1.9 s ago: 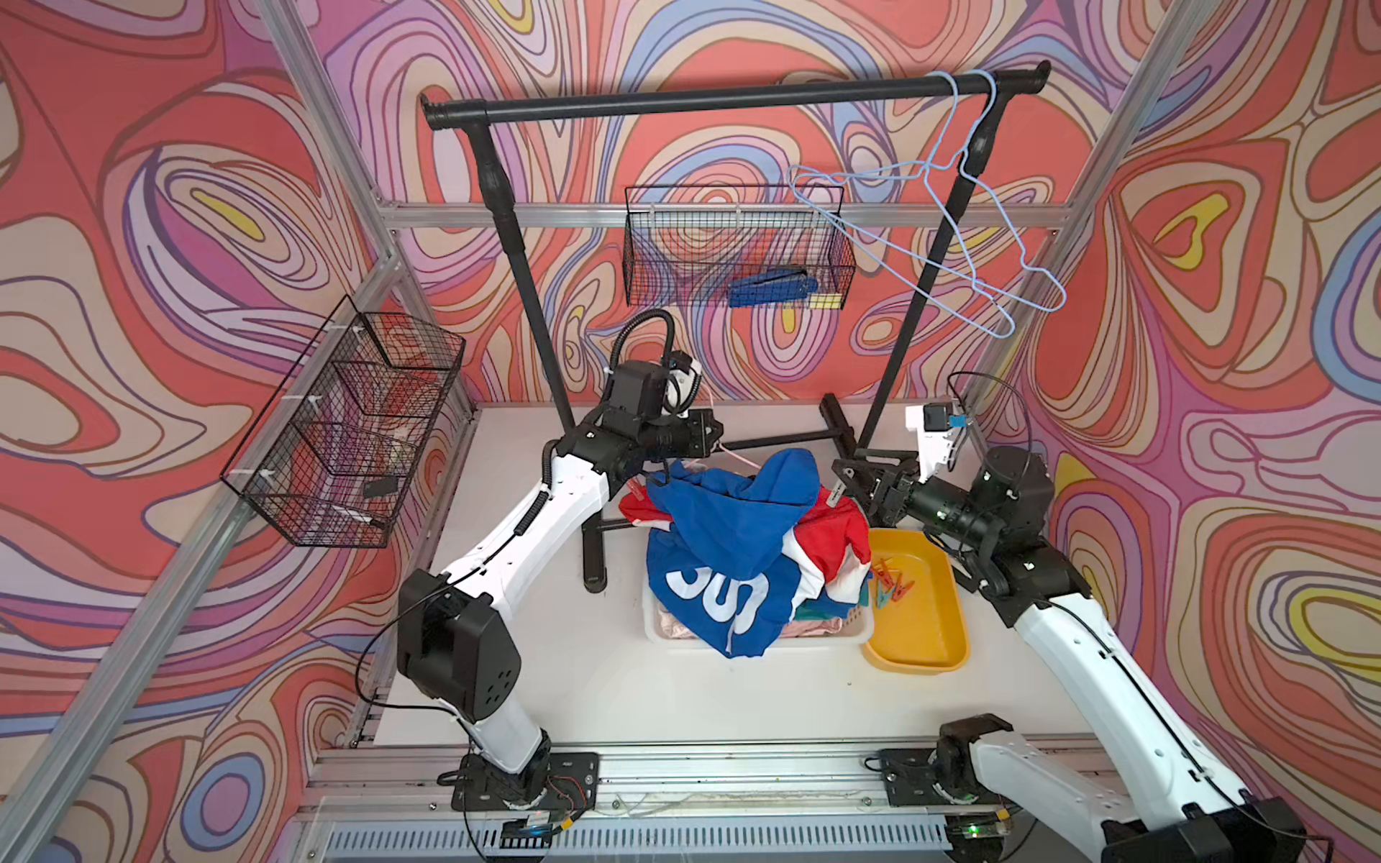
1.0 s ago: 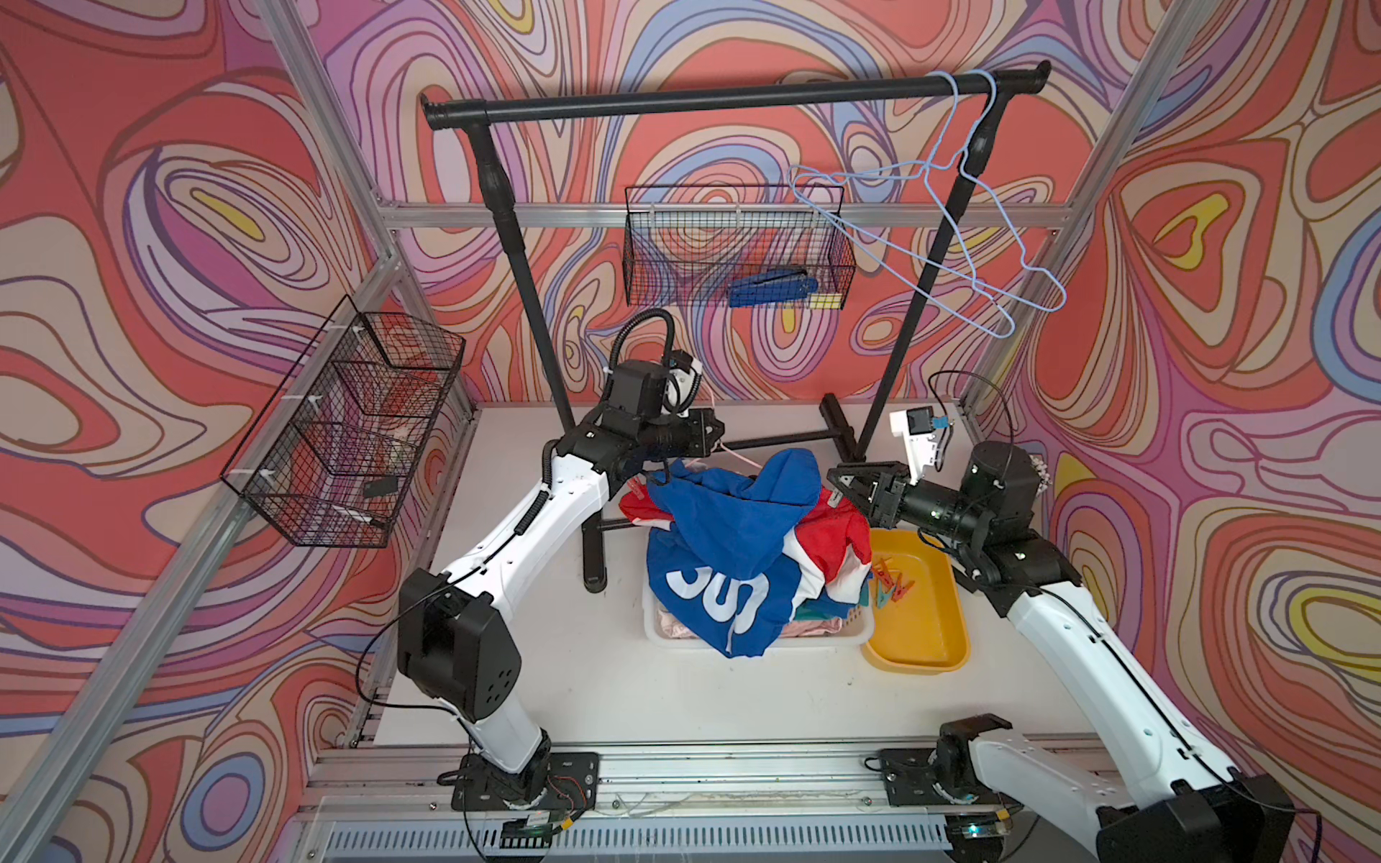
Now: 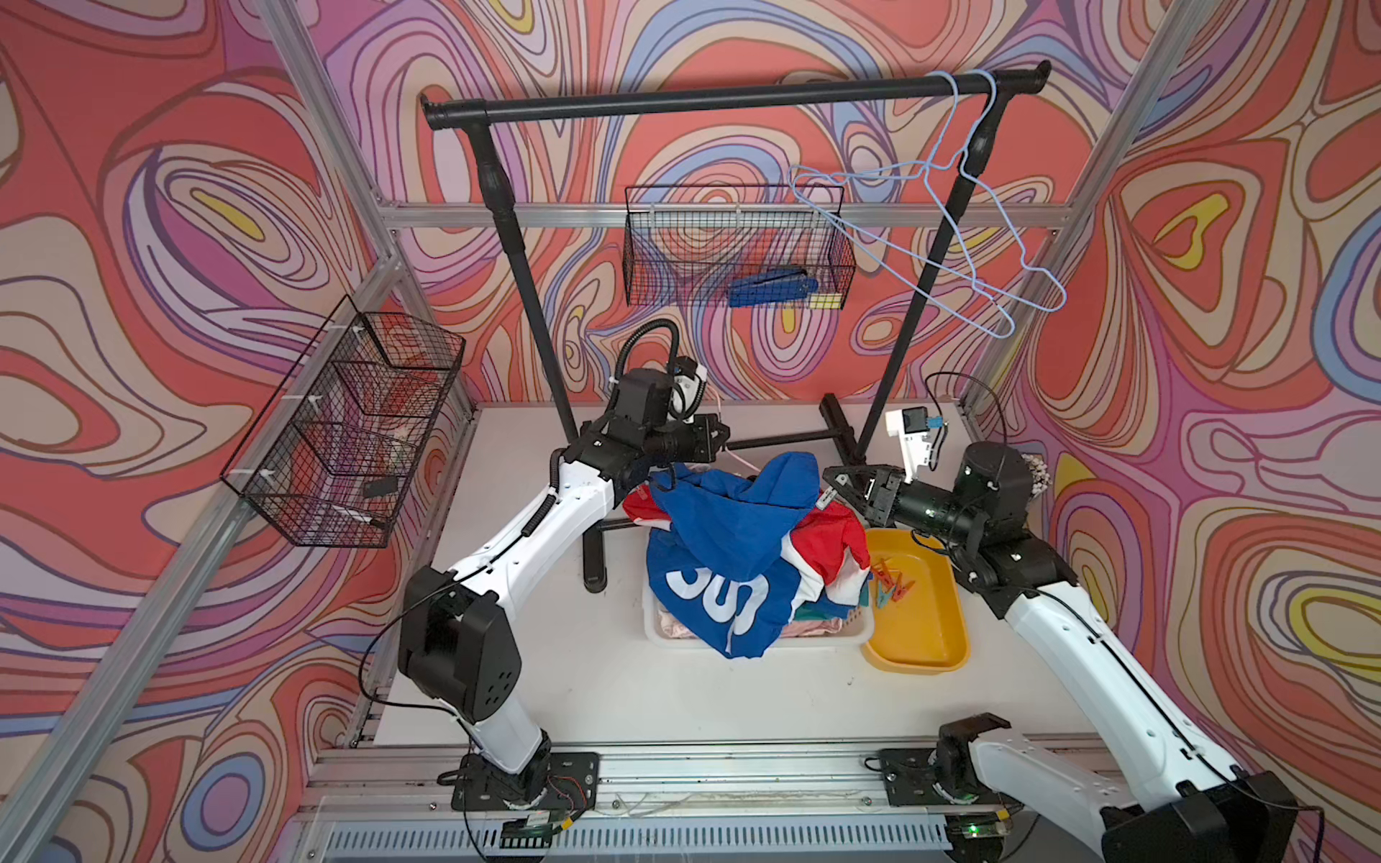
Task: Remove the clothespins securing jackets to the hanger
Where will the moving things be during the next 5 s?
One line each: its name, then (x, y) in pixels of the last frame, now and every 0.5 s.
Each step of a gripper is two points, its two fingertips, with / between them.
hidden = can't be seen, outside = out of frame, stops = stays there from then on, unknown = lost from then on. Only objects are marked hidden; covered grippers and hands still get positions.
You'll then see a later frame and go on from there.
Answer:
blue, red and white jacket: (747, 550) (748, 551) (749, 552) (750, 552) (751, 552) (751, 556) (754, 562) (759, 567) (757, 575) (755, 583) (749, 583)
pink hanger: (729, 472) (733, 474) (737, 475) (744, 476) (752, 477) (760, 483) (773, 492) hidden hidden hidden hidden
grey clothespin: (826, 496) hidden hidden hidden (885, 626) stops
robot's left gripper: (729, 432)/(730, 432) (731, 434)/(733, 434) (733, 434)/(735, 434) (752, 440)/(754, 441) (754, 429)/(756, 430) (761, 440)/(763, 440) (776, 468)/(777, 468) (772, 468)/(774, 468) (766, 476)/(771, 478) (757, 489)/(780, 497) (693, 484)/(731, 493)
robot's right gripper: (824, 473)/(827, 472) (845, 447)/(849, 447) (908, 520)/(913, 524) (903, 504)/(928, 521) (843, 505)/(857, 507) (813, 540)/(823, 542) (812, 535)/(822, 539) (811, 471)/(834, 471) (771, 492)/(795, 495) (773, 509)/(797, 512) (765, 526)/(789, 527)

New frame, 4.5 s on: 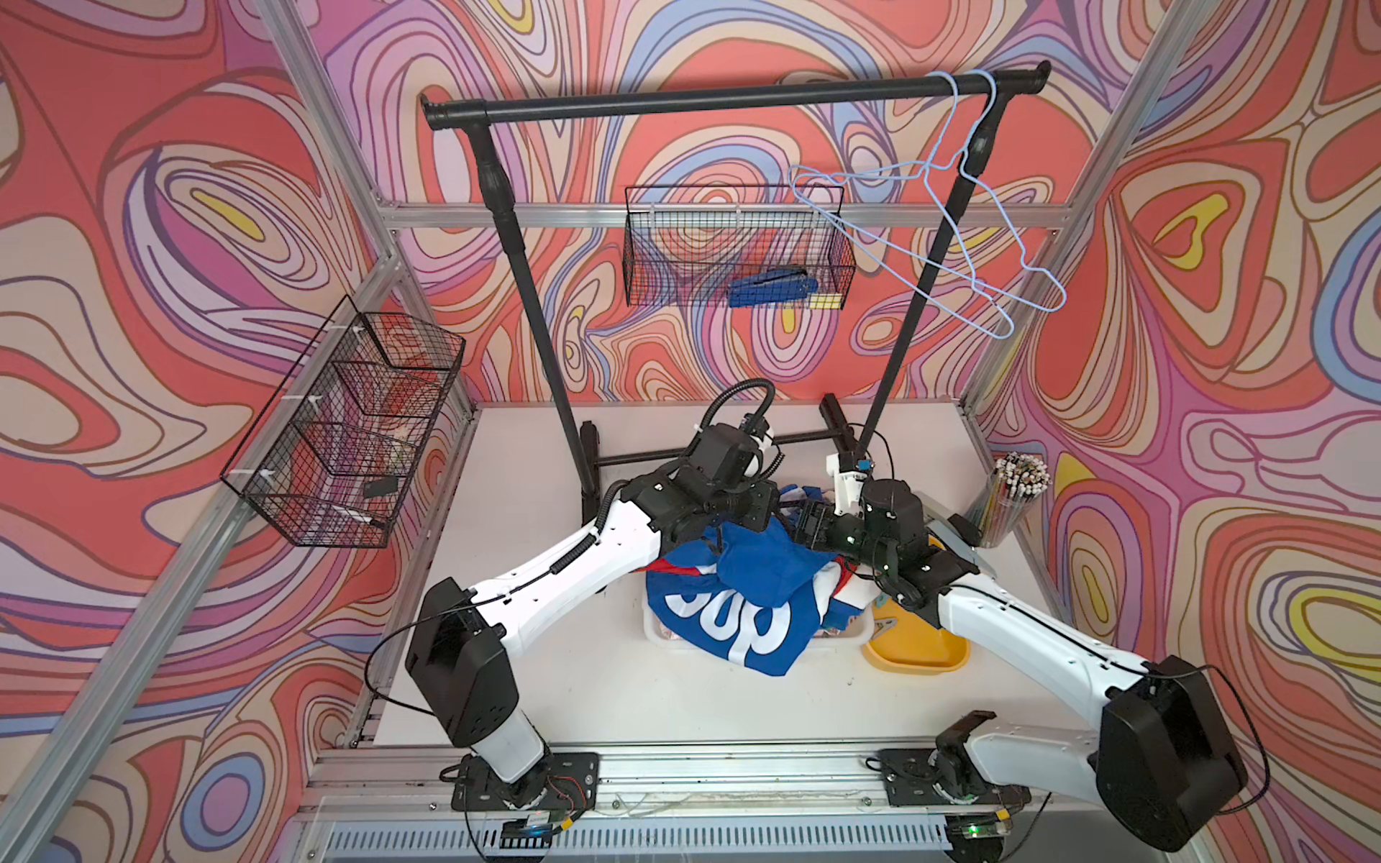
robot's left gripper: (757, 489)/(780, 497) (693, 484)/(731, 493) (602, 485)/(637, 474) (599, 506)/(629, 486) (600, 505)/(630, 485) (609, 507)/(638, 489) (633, 511)/(651, 500) (644, 516)/(658, 508) stops
robot's right gripper: (773, 509)/(797, 512) (765, 526)/(789, 527) (763, 532)/(787, 530) (771, 533)/(802, 526) (699, 526)/(729, 511) (704, 560)/(732, 547) stops

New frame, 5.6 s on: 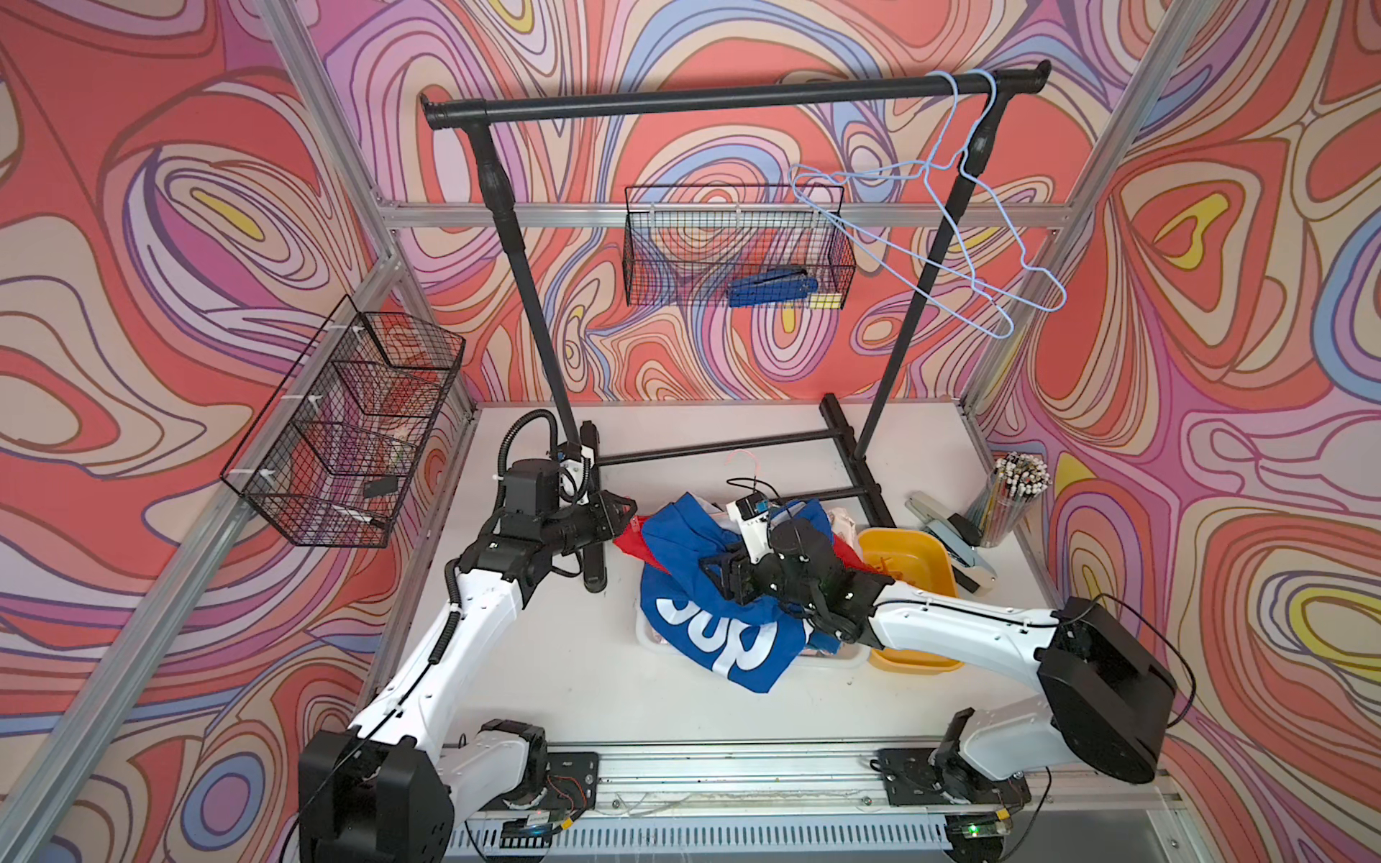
red clothespin: (630, 520) (621, 518) (619, 524) (619, 526) (618, 526) (617, 526) (617, 526) (617, 526) (617, 517) (615, 488) (673, 513)
robot's left gripper: (626, 508)/(634, 505) (614, 503)/(621, 500) (608, 506)/(622, 500) (601, 508)/(628, 495) (607, 510)/(622, 498) (612, 509)/(623, 499) (615, 510)/(623, 503) (619, 512)/(623, 508) (619, 508)/(622, 506) (609, 464)/(613, 463) (671, 488)/(676, 488)
robot's right gripper: (701, 565)/(725, 552) (695, 566)/(718, 553) (693, 568)/(716, 555) (693, 568)/(716, 555) (692, 569)/(715, 556) (691, 570)/(713, 556) (692, 570)/(713, 557) (692, 570)/(713, 557) (692, 570)/(713, 557) (703, 564)/(735, 546) (691, 520)/(729, 497)

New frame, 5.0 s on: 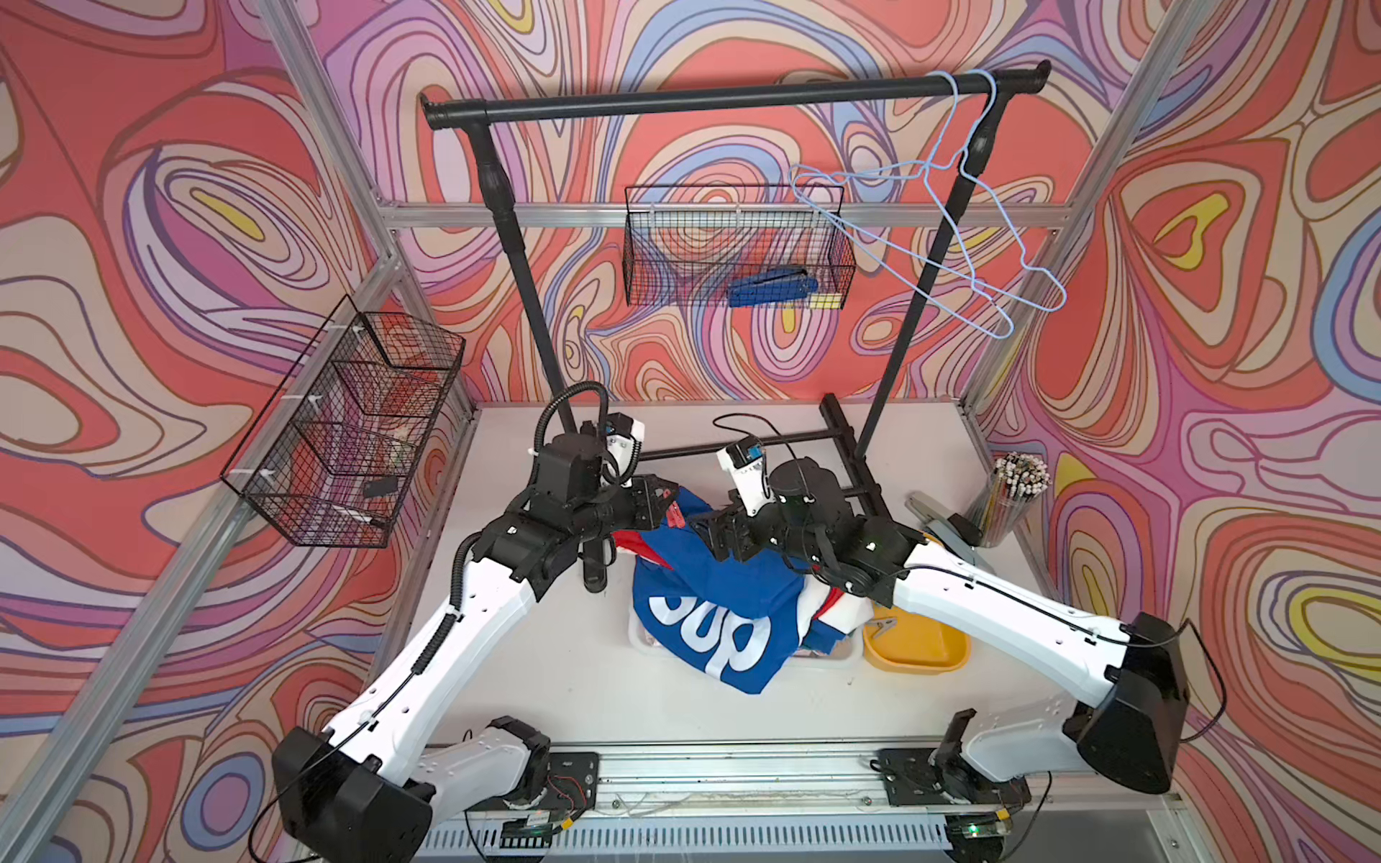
red clothespin: (673, 513) (678, 516) (678, 516) (722, 499) (765, 482) (865, 504) (885, 587) stops
robot's left gripper: (671, 488)/(676, 488) (676, 494)/(680, 494) (677, 493)/(682, 493) (675, 493)/(683, 493) (657, 494)/(693, 494) (631, 486)/(683, 493) (637, 495)/(688, 503) (651, 511)/(700, 521) (693, 542)/(739, 555) stops
robot's right gripper: (691, 520)/(729, 497) (670, 528)/(698, 507) (667, 524)/(684, 512) (668, 523)/(673, 520) (680, 524)/(685, 520) (859, 505)/(864, 507) (888, 578)/(903, 591) (830, 481)/(856, 492) (745, 484)/(772, 488) (732, 475)/(755, 479) (736, 484)/(737, 484)

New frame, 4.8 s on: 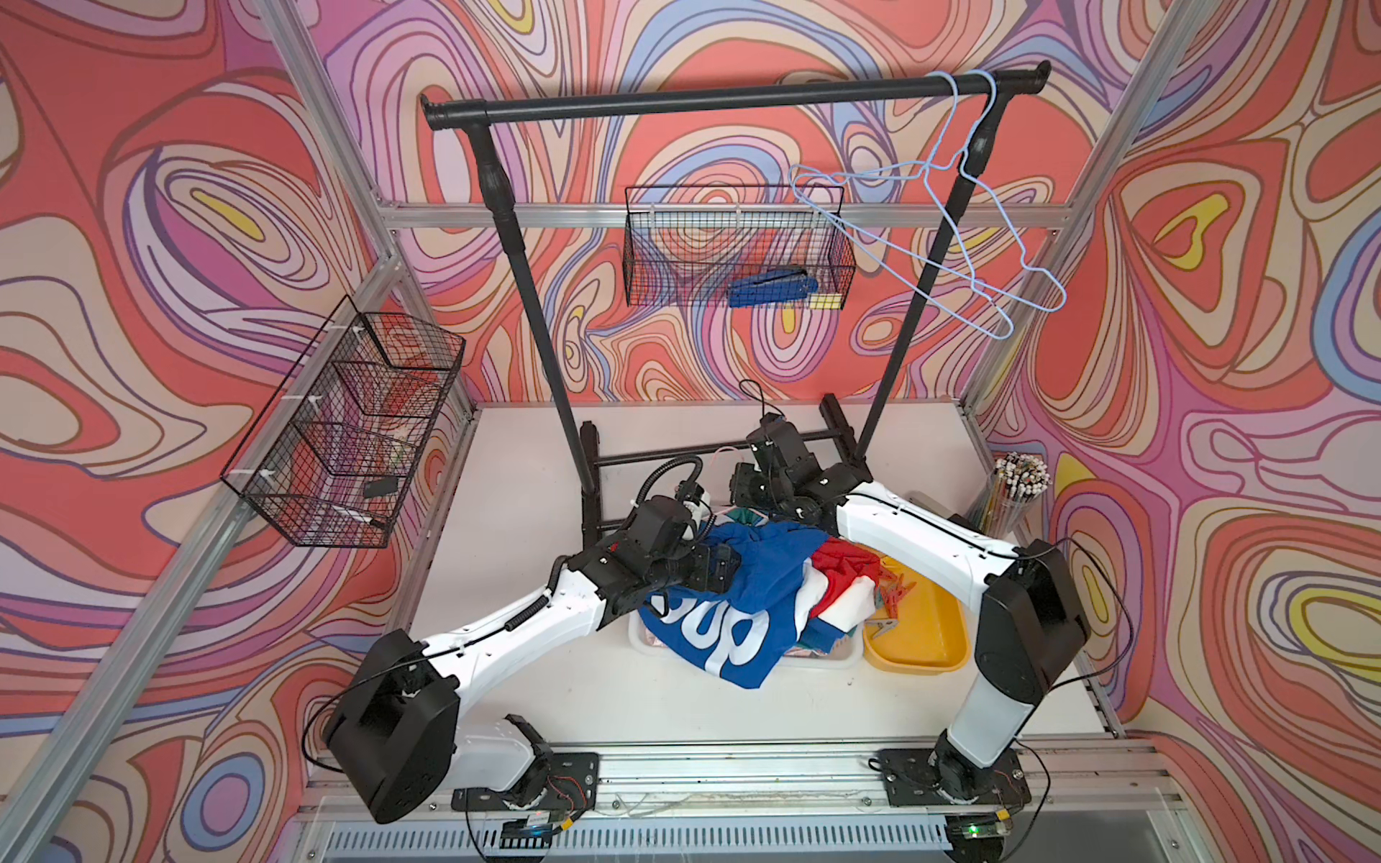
pink hanger: hidden (738, 513) (731, 494) (725, 478) (725, 473) (733, 472) (759, 467) (778, 460) (770, 455) stops
robot's left gripper: (695, 551)/(740, 561) (687, 545)/(738, 557) (635, 503)/(695, 513) (634, 501)/(680, 506) (649, 507)/(663, 508) (652, 506)/(653, 507) (624, 499)/(626, 499) (624, 508)/(626, 508) (644, 535)/(665, 536) (589, 526)/(643, 532) (604, 491)/(635, 501)
robot's right gripper: (732, 482)/(744, 484) (738, 479)/(740, 479) (726, 452)/(728, 452) (726, 449)/(727, 449) (728, 444)/(730, 444) (729, 444)/(731, 443) (781, 440)/(783, 440) (802, 441)/(803, 441) (782, 433)/(783, 433) (784, 419)/(785, 419) (771, 419)/(772, 419)

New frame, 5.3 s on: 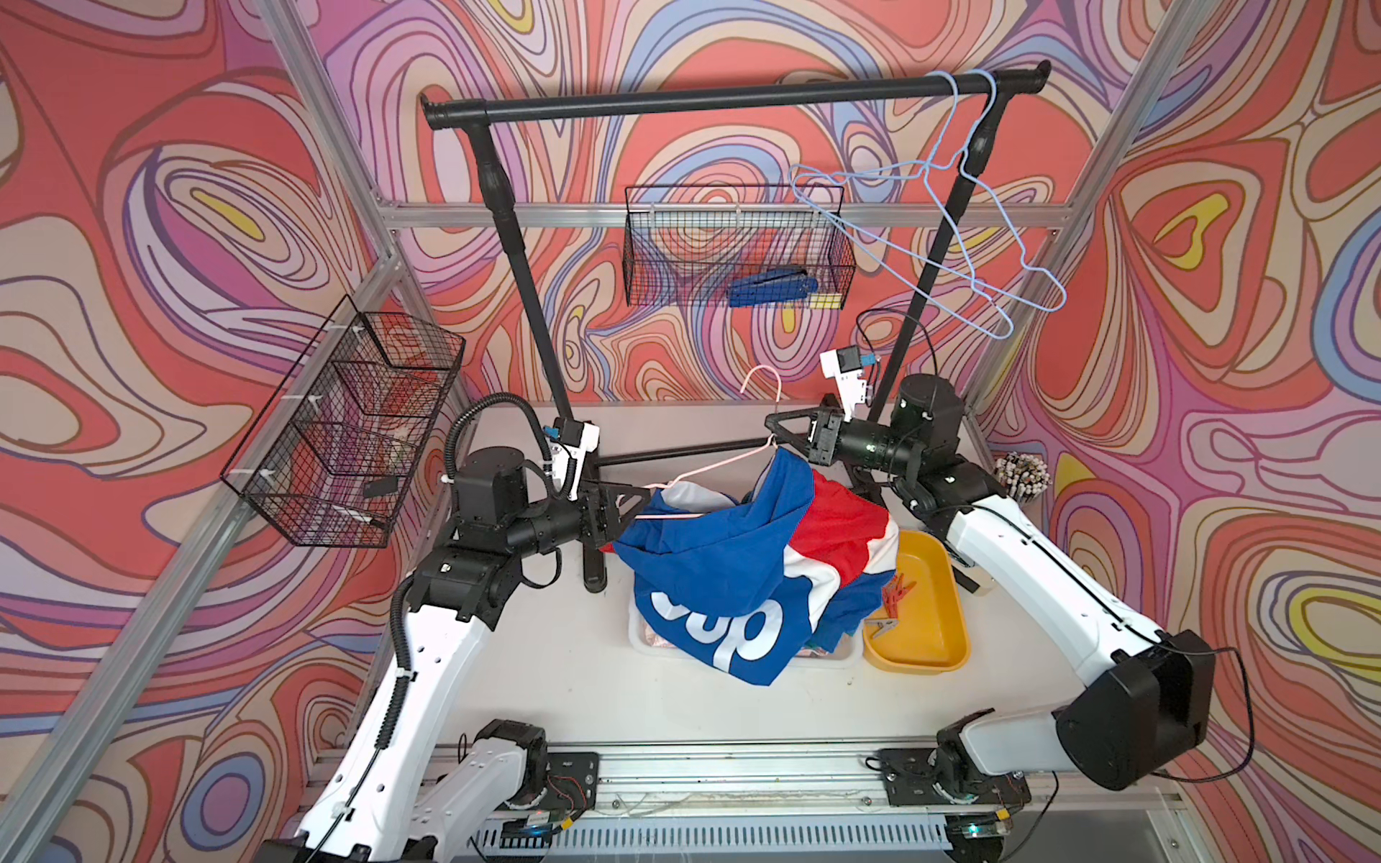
pink hanger: (762, 455) (719, 443) (675, 431) (632, 419) (673, 387) (711, 371) (734, 375) (744, 384) (747, 384) (794, 306) (915, 183)
robot's left gripper: (632, 490)/(650, 495) (639, 488)/(640, 488) (591, 503)/(593, 504) (539, 474)/(542, 474) (573, 432)/(575, 432) (607, 403)/(608, 403) (625, 405)/(627, 404) (633, 414)/(634, 413) (622, 430)/(633, 426) (569, 466)/(616, 460) (574, 502)/(622, 498)
robot's right gripper: (768, 419)/(769, 419) (765, 417)/(777, 415) (829, 431)/(856, 446) (798, 509)/(819, 519) (778, 525)/(804, 539) (869, 423)/(875, 445) (872, 399)/(860, 412) (864, 395)/(858, 401) (872, 384)/(872, 385) (953, 324)/(953, 324) (1071, 234)/(1071, 234)

